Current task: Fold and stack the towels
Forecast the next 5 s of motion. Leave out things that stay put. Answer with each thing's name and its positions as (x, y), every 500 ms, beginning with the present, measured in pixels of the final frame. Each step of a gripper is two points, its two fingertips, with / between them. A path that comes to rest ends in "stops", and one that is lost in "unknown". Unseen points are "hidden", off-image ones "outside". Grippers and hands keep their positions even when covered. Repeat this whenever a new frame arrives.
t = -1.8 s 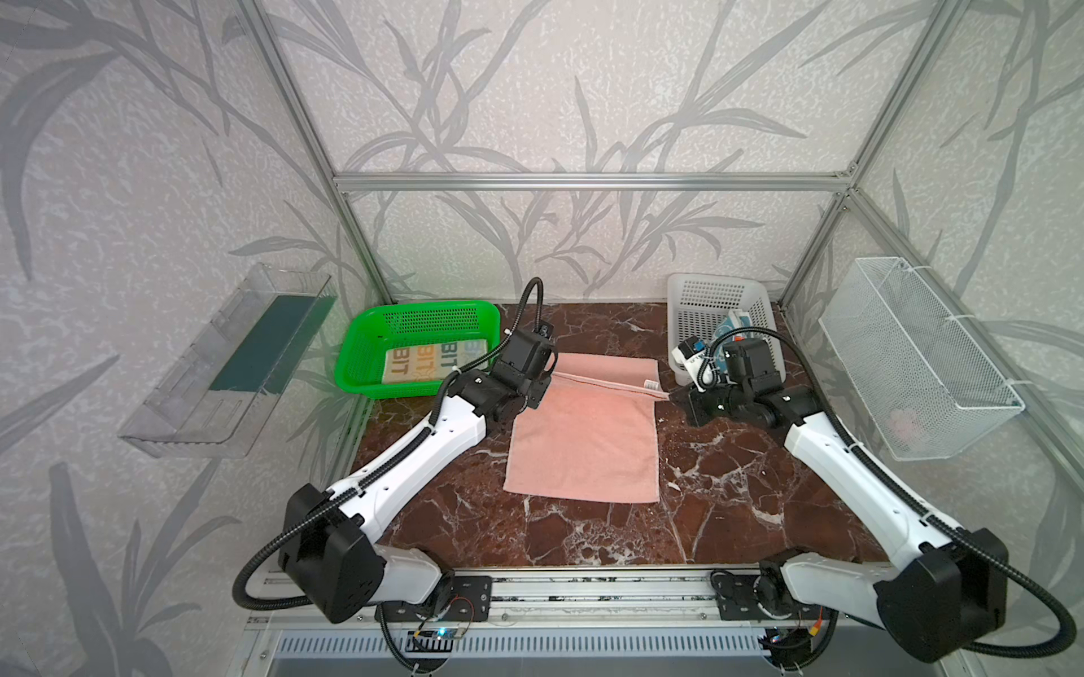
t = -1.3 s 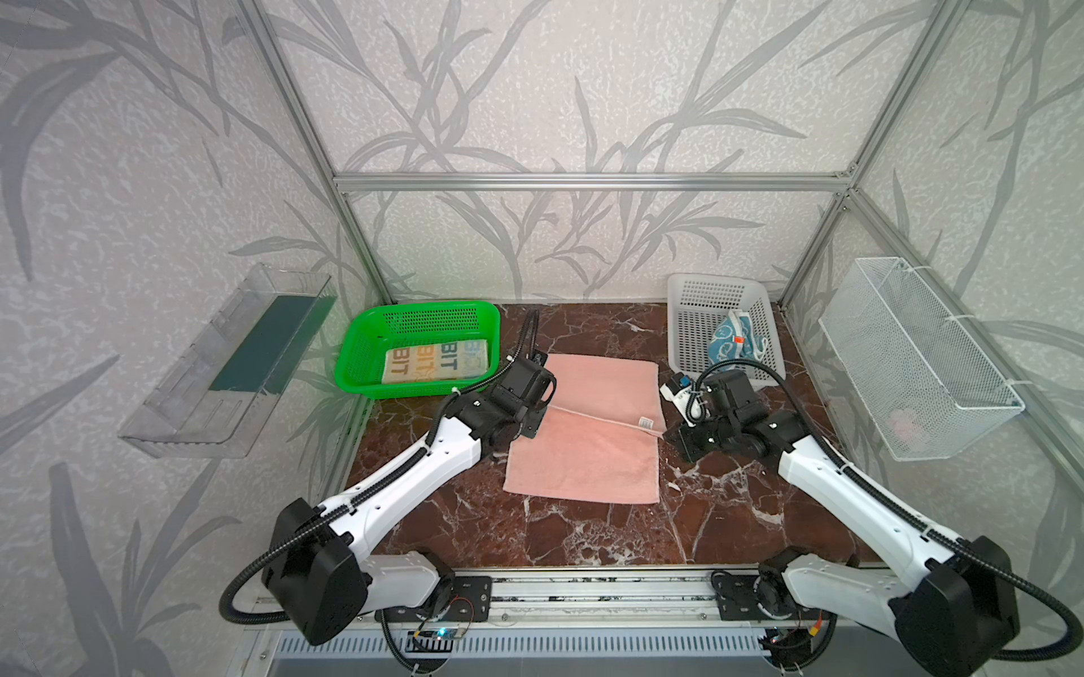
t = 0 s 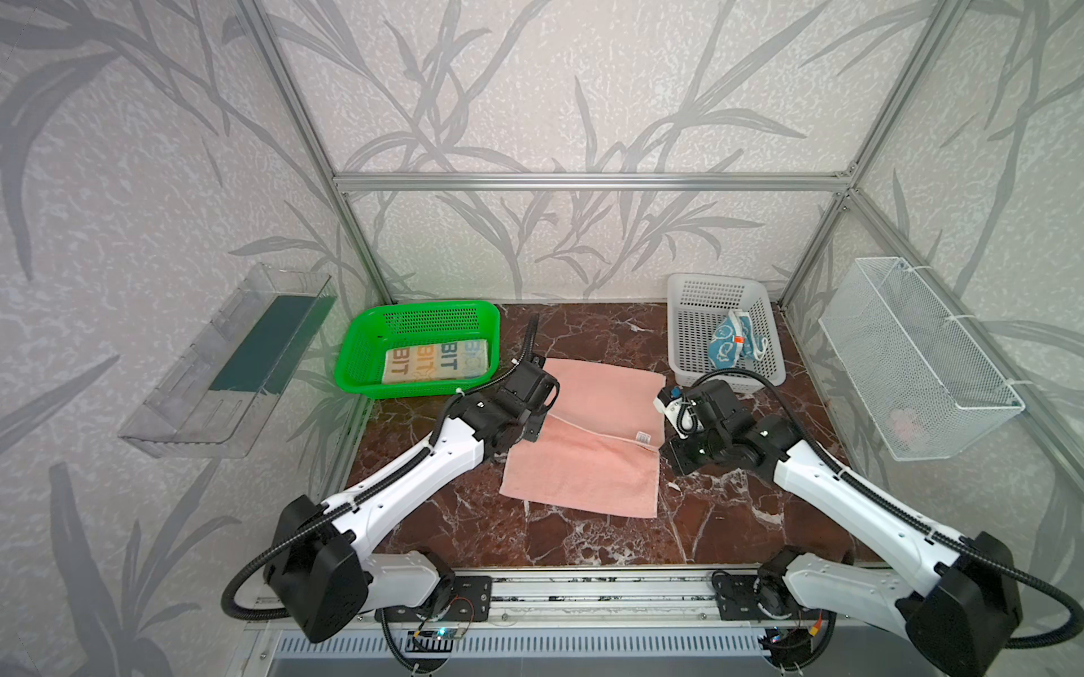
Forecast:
robot's left gripper: (522, 407)/(522, 407) (514, 403)/(514, 403) (514, 435)/(514, 435) (513, 450)/(514, 450) (485, 454)/(526, 460) (499, 409)/(540, 418) (520, 353)/(555, 365) (520, 348)/(553, 362) (524, 347)/(553, 366) (525, 357)/(550, 374) (522, 364)/(548, 381)
robot's right gripper: (661, 453)/(662, 453) (662, 450)/(663, 449) (660, 482)/(661, 481) (648, 506)/(649, 506) (639, 526)/(651, 517) (641, 463)/(665, 453) (626, 395)/(649, 390) (630, 369)/(652, 367) (651, 380)/(672, 376) (648, 396)/(664, 390) (642, 382)/(649, 379)

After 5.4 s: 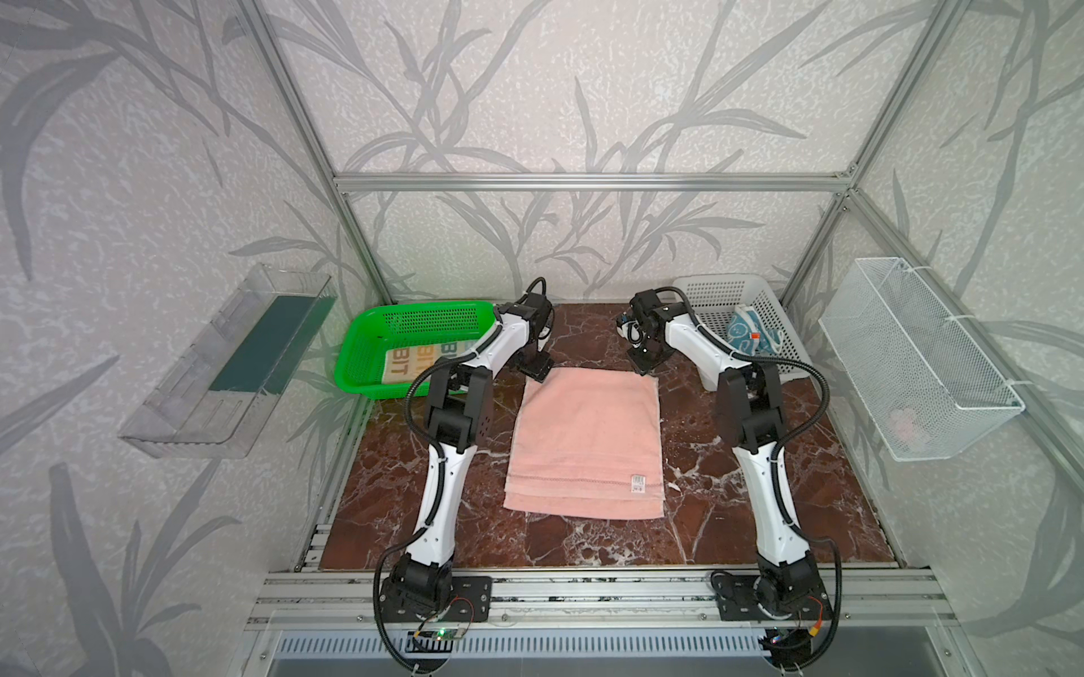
pink towel: (586, 445) (586, 445) (586, 445) (586, 445) (585, 444) (584, 443) (585, 438) (585, 425) (583, 398) stops
robot's left gripper: (514, 361)/(540, 375) (520, 358)/(541, 368) (524, 364)/(538, 370) (528, 366)/(535, 369) (527, 367)/(531, 369) (528, 368)/(530, 369) (529, 369)/(529, 369) (527, 353)/(527, 353) (527, 325)/(527, 325) (523, 326)/(523, 326) (520, 349)/(520, 349)
robot's right gripper: (636, 370)/(650, 361) (643, 377)/(657, 368) (650, 378)/(663, 370) (650, 378)/(661, 371) (644, 379)/(653, 372) (641, 380)/(648, 375) (644, 377)/(645, 376) (641, 363)/(642, 362) (642, 334)/(643, 333) (644, 341)/(645, 340) (648, 358)/(649, 357)

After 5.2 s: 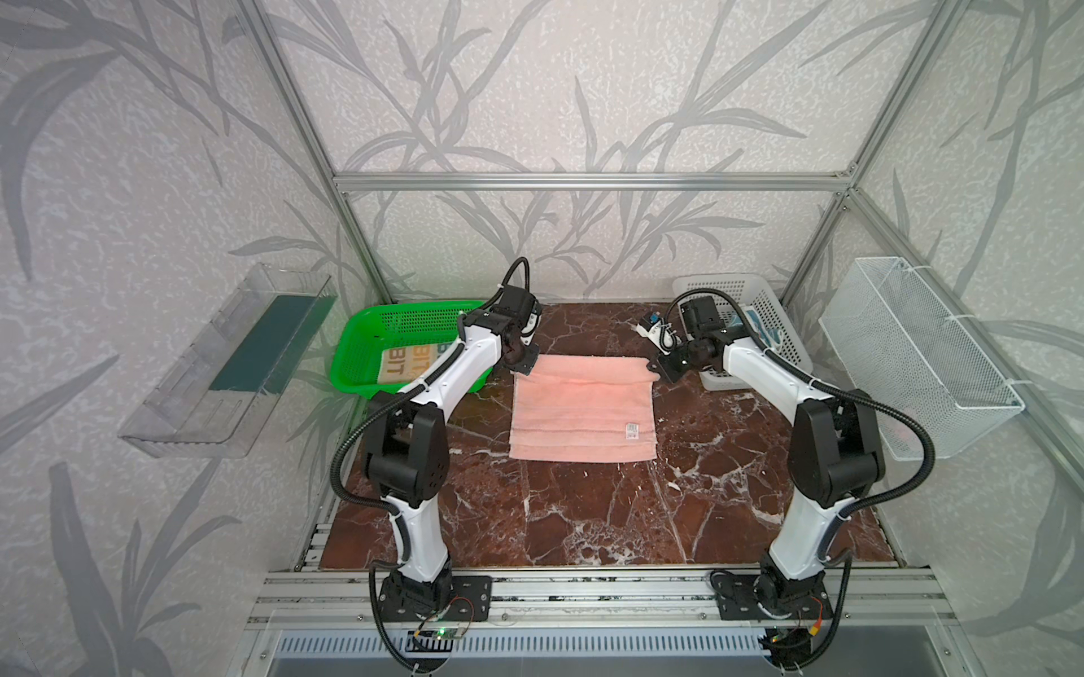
pink towel: (584, 408) (584, 418) (584, 429) (584, 434) (583, 436) (583, 438) (582, 438) (581, 438) (582, 436) (586, 431) (598, 421)
robot's left gripper: (519, 358)/(519, 358) (520, 389)/(520, 389) (517, 390)/(517, 390) (515, 399)/(515, 399) (514, 405)/(514, 405) (513, 417)/(513, 417) (500, 423)/(519, 430) (481, 407)/(516, 412) (490, 419)/(530, 424) (493, 417)/(531, 417) (512, 425)/(547, 418)
robot's right gripper: (649, 368)/(650, 367) (652, 402)/(653, 401) (653, 419)/(654, 418) (647, 436)/(648, 435) (648, 449)/(649, 448) (646, 463)/(647, 462) (643, 479)/(653, 468) (639, 466)/(650, 454) (622, 461)/(636, 454) (635, 443)/(651, 439) (644, 428)/(660, 425)

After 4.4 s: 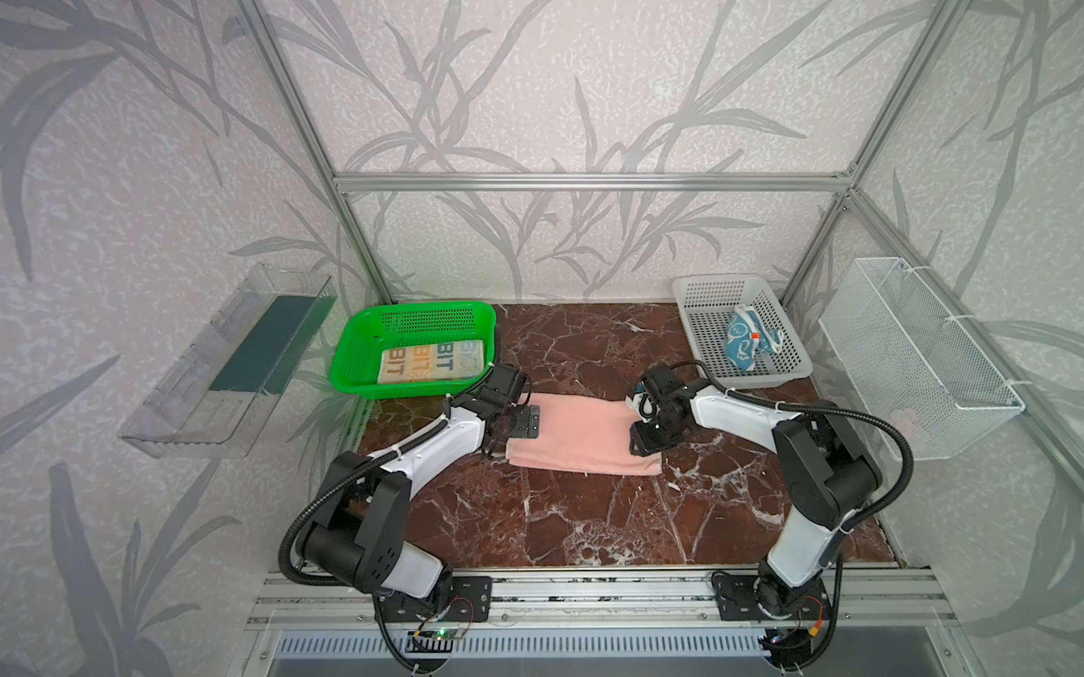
pink towel: (583, 433) (598, 421) (599, 421) (600, 421) (590, 412) (562, 393) (530, 372) (504, 353) (482, 338) (470, 336) (461, 339)
robot's left gripper: (491, 416)/(531, 417) (508, 423)/(544, 418) (527, 427)/(549, 419) (547, 418)/(556, 415) (546, 401)/(546, 401) (527, 353)/(528, 353) (504, 322)/(504, 322) (473, 297)/(474, 297) (445, 295)/(445, 295) (418, 305)/(419, 305) (410, 318)/(411, 318)
robot's right gripper: (633, 451)/(648, 447) (644, 428)/(660, 425) (644, 428)/(659, 425) (643, 429)/(658, 425) (642, 428)/(666, 421) (644, 403)/(680, 392) (642, 408)/(678, 396) (636, 415)/(671, 402) (631, 424)/(666, 410) (625, 426)/(659, 410) (622, 428)/(655, 411)

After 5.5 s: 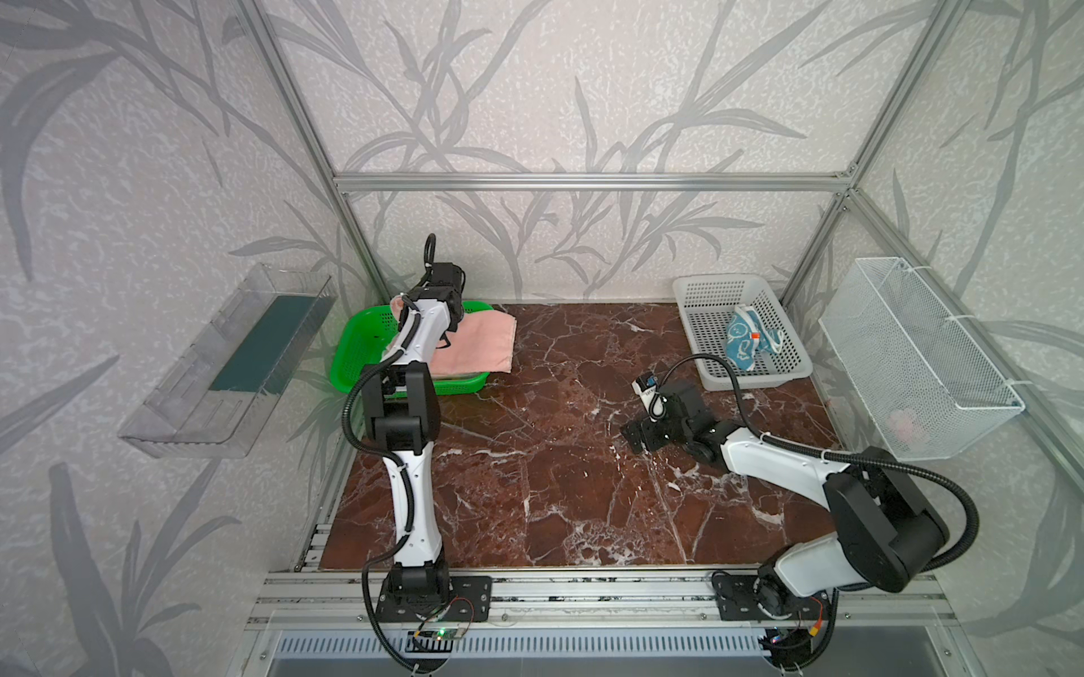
pink towel: (454, 342) (442, 345) (433, 348) (428, 350) (422, 354) stops
robot's left gripper: (405, 325)/(405, 325) (397, 331)/(398, 331) (389, 330)/(390, 330) (381, 333)/(382, 333) (368, 338)/(398, 345) (364, 333)/(395, 340) (367, 337)/(401, 341) (458, 307)/(497, 315) (531, 350)/(567, 362) (541, 354)/(577, 366) (542, 357)/(578, 369)
robot's right gripper: (621, 430)/(654, 413) (618, 433)/(651, 415) (615, 434)/(648, 414) (613, 436)/(645, 416) (610, 436)/(642, 414) (609, 435)/(642, 413) (613, 429)/(647, 407) (645, 363)/(688, 352) (698, 341)/(740, 339) (706, 356)/(740, 355) (722, 357)/(732, 357)

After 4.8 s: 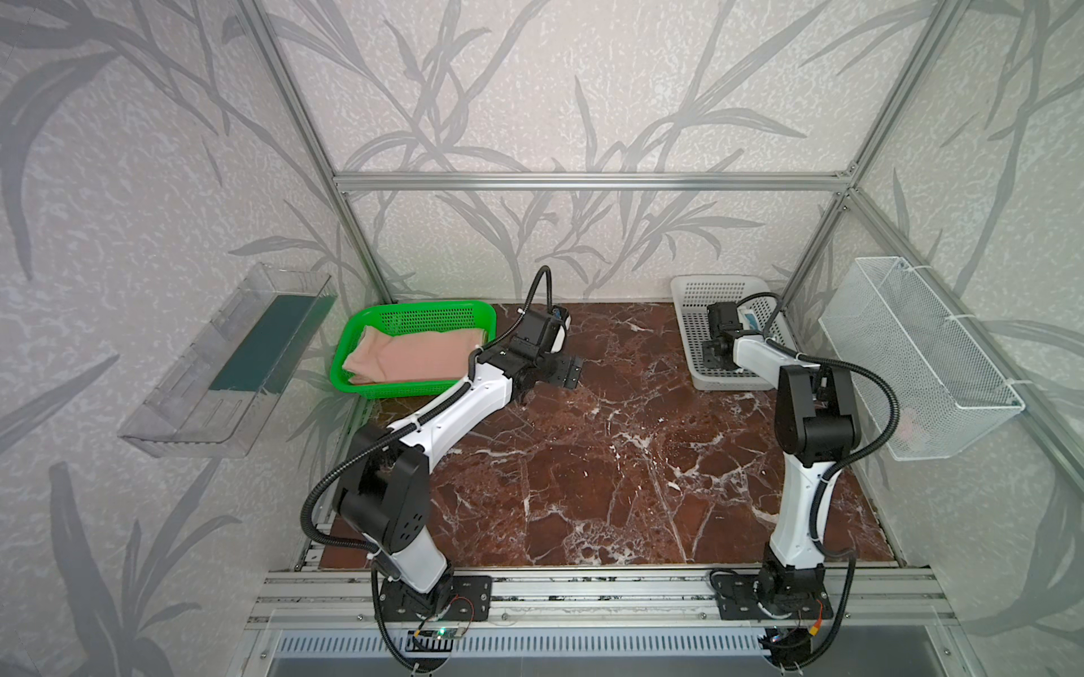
blue patterned towel: (749, 337) (747, 337) (717, 337) (639, 362) (593, 416) (566, 436) stops
robot's left gripper: (542, 355)/(579, 367) (542, 359)/(578, 371) (539, 368)/(575, 381) (525, 369)/(563, 383) (510, 377)/(549, 390) (509, 379)/(548, 392) (524, 391)/(559, 405) (563, 402)/(595, 419) (550, 422)/(579, 434) (543, 428)/(571, 440) (541, 426)/(569, 437)
robot's right gripper: (718, 357)/(734, 357) (728, 352)/(730, 352) (736, 308)/(738, 308) (645, 303)/(647, 302) (623, 389)/(625, 388) (589, 440)/(600, 430) (614, 416)/(636, 404) (619, 420)/(638, 415) (610, 406)/(627, 406) (608, 410)/(614, 410) (618, 398)/(620, 398)

